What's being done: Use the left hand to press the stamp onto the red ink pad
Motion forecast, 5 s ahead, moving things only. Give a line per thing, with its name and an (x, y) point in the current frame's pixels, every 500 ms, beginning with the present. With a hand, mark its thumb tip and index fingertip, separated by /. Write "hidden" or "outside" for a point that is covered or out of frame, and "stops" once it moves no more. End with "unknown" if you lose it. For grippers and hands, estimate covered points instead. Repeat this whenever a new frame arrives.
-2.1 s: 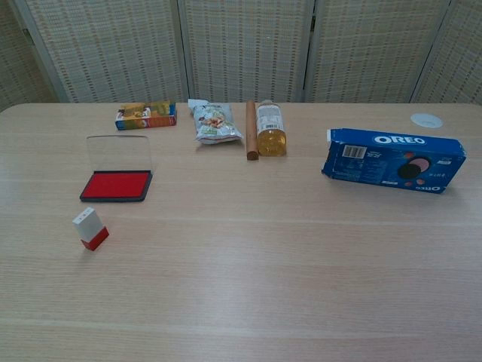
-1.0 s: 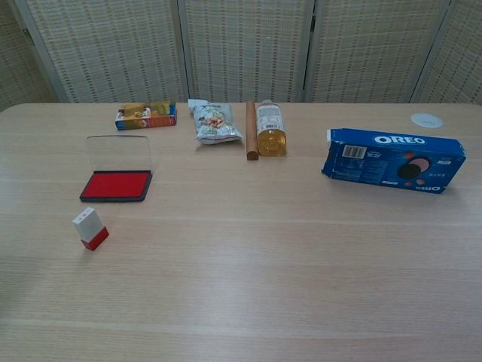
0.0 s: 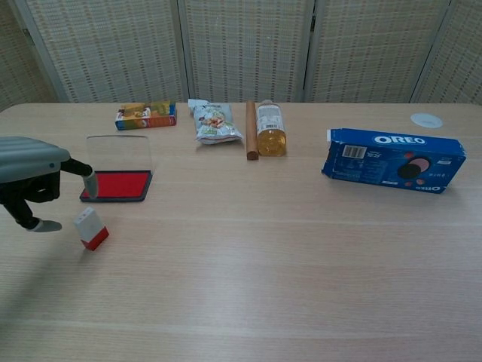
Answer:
white and red stamp: (90, 228) (90, 228) (90, 228) (90, 228) (90, 231) (93, 216) (95, 187) (108, 166) (114, 167) (115, 172) (116, 177)
left robot hand: (60, 226)/(93, 197) (68, 228)/(98, 201) (69, 233)/(96, 208) (77, 236)/(99, 214) (82, 237)/(99, 217) (84, 222)/(101, 202) (88, 190)/(101, 173) (102, 169)/(114, 154) (108, 169)/(120, 155) (110, 174)/(121, 160) (111, 179)/(122, 166)

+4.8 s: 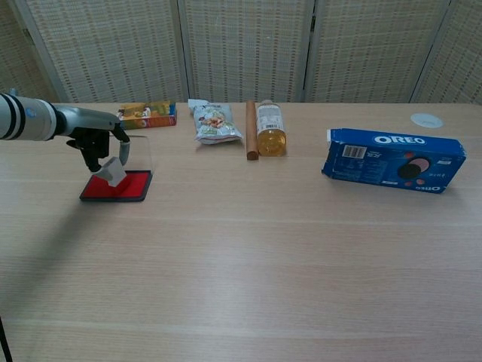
white and red stamp: (116, 176) (117, 178) (119, 173) (107, 172) (95, 185) (89, 194) (90, 201) (88, 205) (84, 208) stops
left robot hand: (111, 178)/(122, 164) (111, 181)/(123, 167) (112, 176)/(125, 161) (100, 176)/(112, 160) (90, 189)/(102, 172) (83, 198)/(96, 181) (84, 204)/(96, 188) (83, 209)/(94, 192) (72, 215)/(102, 178) (21, 134)/(53, 92) outside

